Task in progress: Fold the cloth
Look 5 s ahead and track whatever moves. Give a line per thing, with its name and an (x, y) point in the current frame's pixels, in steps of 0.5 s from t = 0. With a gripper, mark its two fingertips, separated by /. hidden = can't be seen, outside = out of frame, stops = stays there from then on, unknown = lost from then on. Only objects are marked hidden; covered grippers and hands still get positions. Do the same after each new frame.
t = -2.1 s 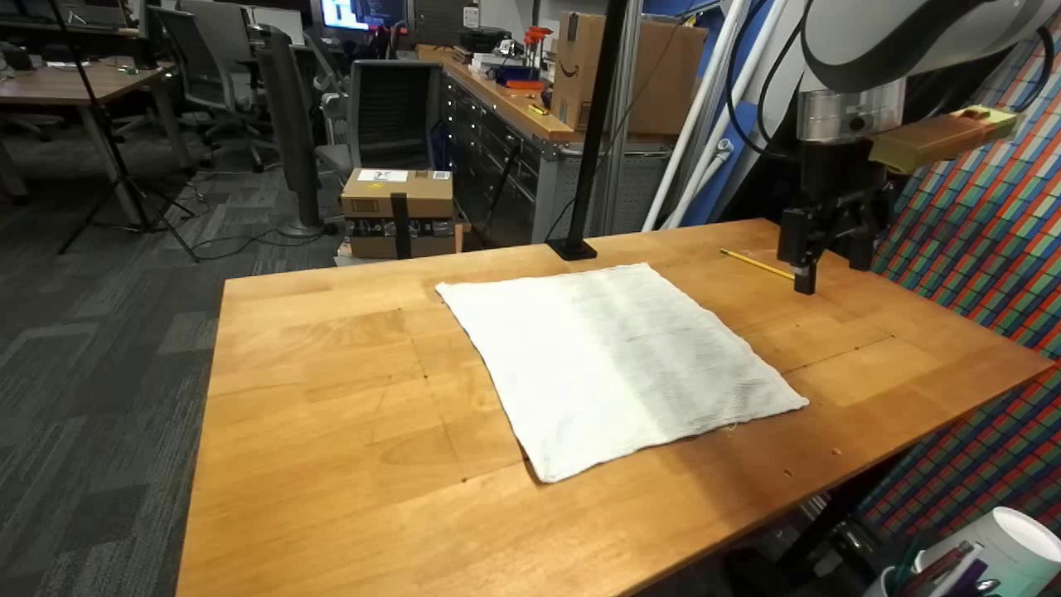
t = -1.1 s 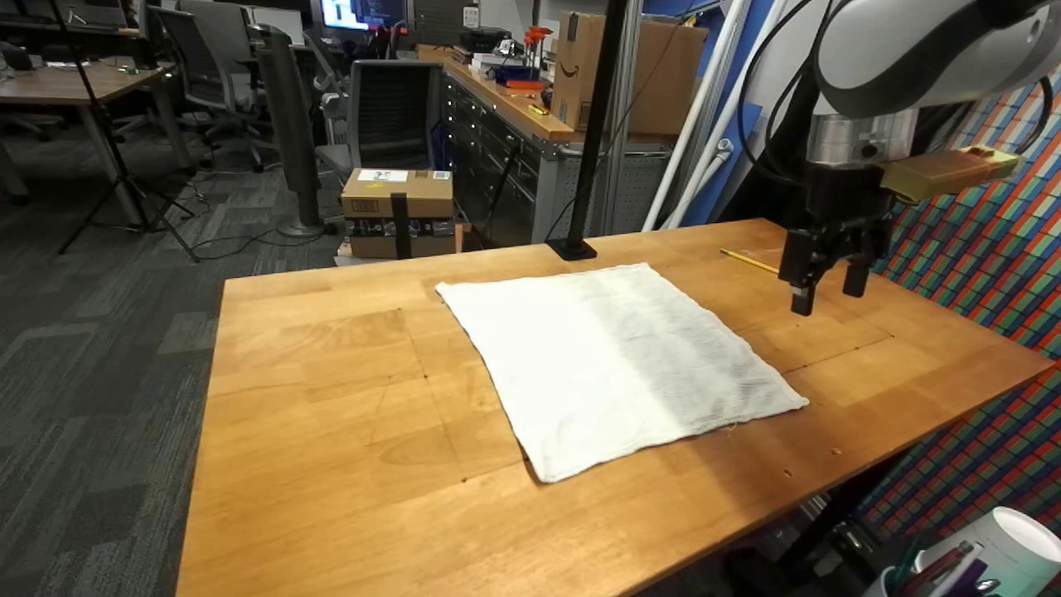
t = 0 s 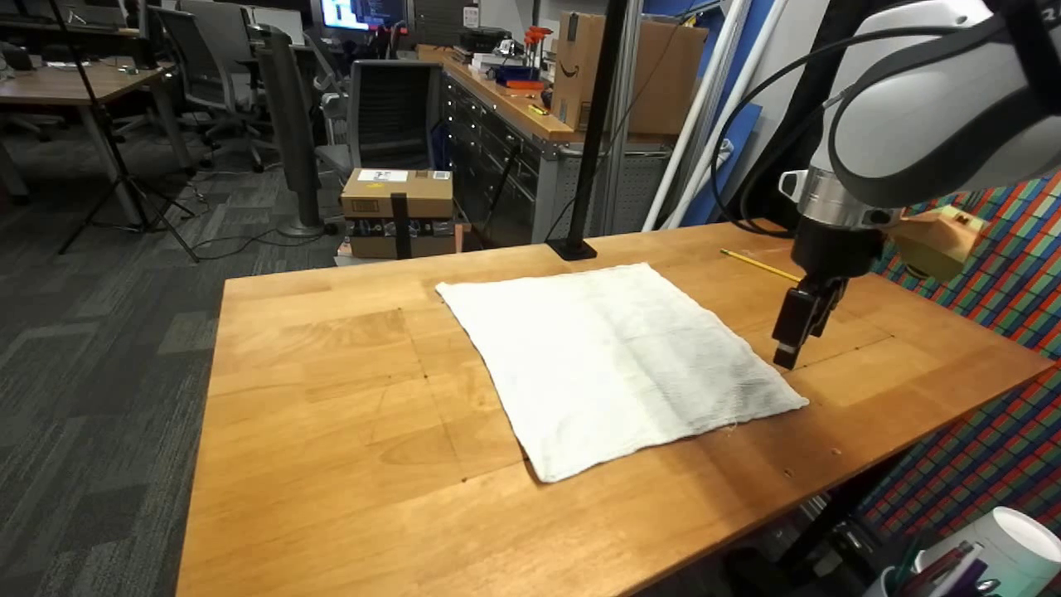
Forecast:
white cloth: (607, 360) (607, 360) (607, 360) (607, 360) (608, 358) (611, 357) (607, 358) (601, 357) (594, 355) (587, 353) (578, 350)
gripper: (811, 333)/(786, 364) (799, 346)/(777, 380) (792, 357)/(776, 393) (785, 374)/(772, 412) (782, 380)/(773, 411) (779, 391)/(777, 400) (764, 392)/(763, 397) (735, 371)/(734, 376) (706, 347)/(706, 353) (666, 320)/(666, 326) (624, 314)/(623, 320)

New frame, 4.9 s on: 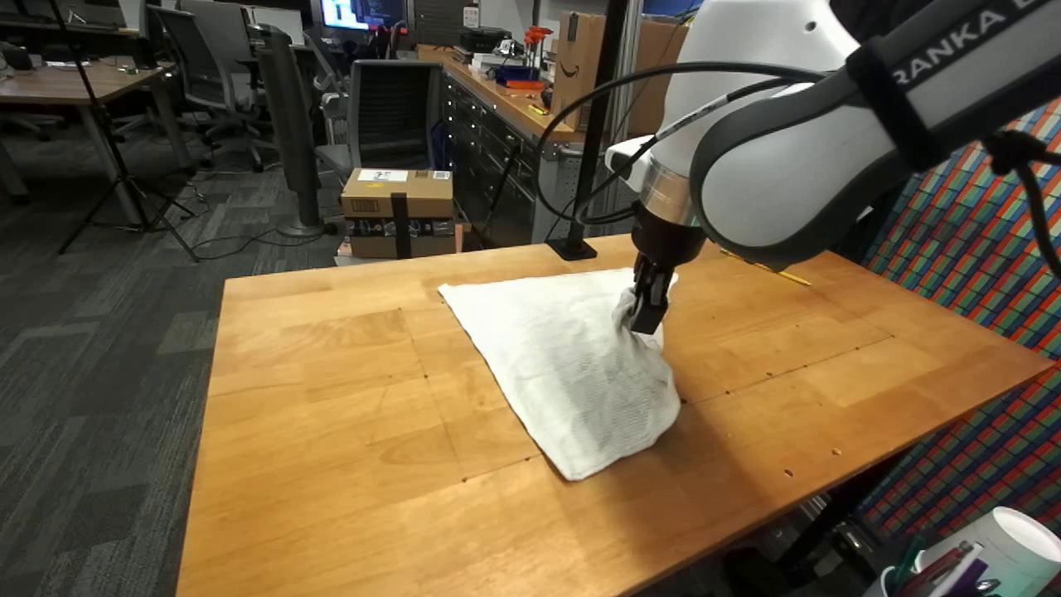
white cloth: (582, 352) (568, 345) (554, 339) (544, 330) (539, 329) stops
gripper: (635, 315)/(635, 320) (591, 315)/(591, 321) (544, 289)/(542, 294) (511, 259)/(509, 264) (490, 283)/(488, 288) (490, 292)/(487, 297) (491, 291)/(485, 302) (498, 281)/(481, 314) (507, 275)/(486, 317) (555, 270)/(533, 309) (593, 254)/(572, 293)

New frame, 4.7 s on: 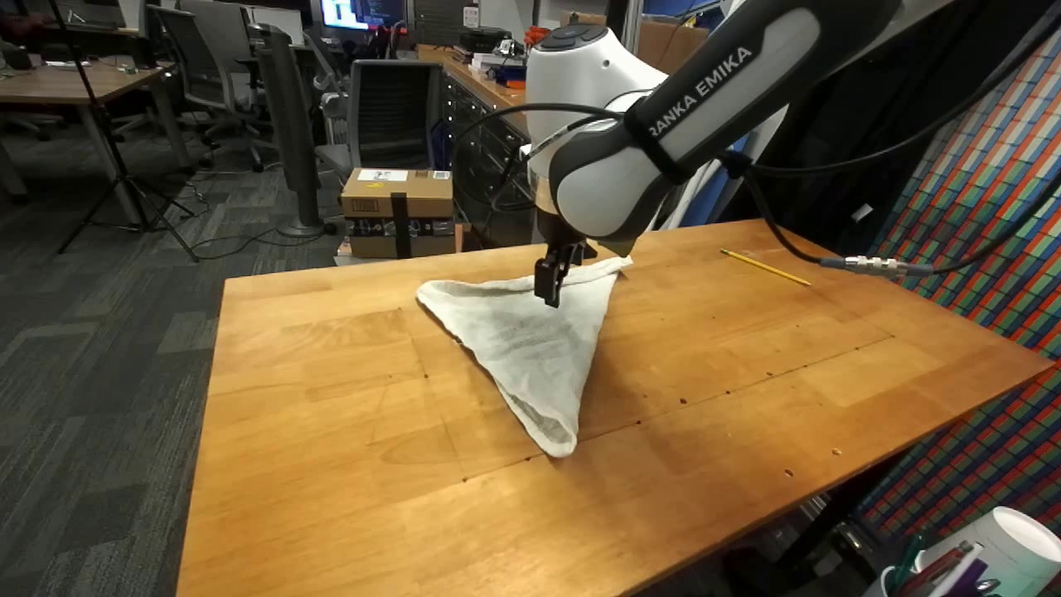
white cloth: (534, 332) (534, 332) (534, 332) (534, 332) (534, 332) (535, 332) (541, 329) (546, 326) stops
gripper: (573, 264)/(552, 303) (607, 248)/(586, 285) (619, 243)/(597, 278) (626, 245)/(605, 278) (629, 247)/(609, 280) (627, 255)/(612, 280) (621, 268)/(617, 274) (621, 263)/(619, 266) (623, 227)/(621, 230) stops

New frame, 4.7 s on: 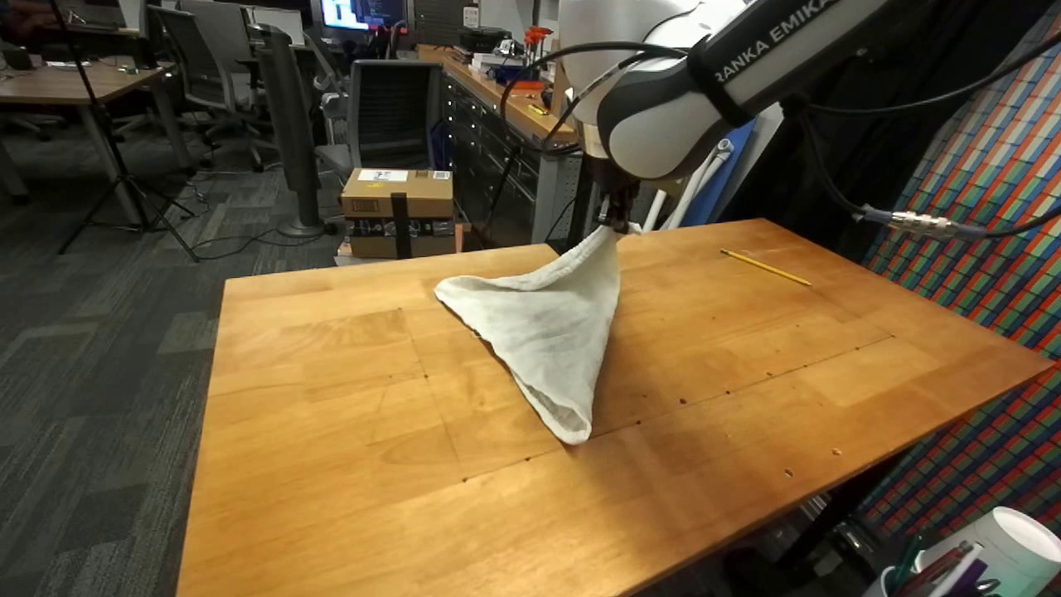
white cloth: (550, 320) (552, 319) (553, 318) (553, 321) (548, 336) (537, 349) (527, 360) (521, 373) (524, 389) stops
gripper: (623, 225)/(622, 229) (619, 213)/(618, 217) (636, 211)/(634, 216) (640, 239)/(638, 242) (647, 279)/(645, 283) (624, 355)/(622, 360) (580, 432)/(579, 439) (579, 414)/(569, 446) (590, 360)/(568, 408) (597, 337)/(573, 378) (639, 290)/(611, 319)

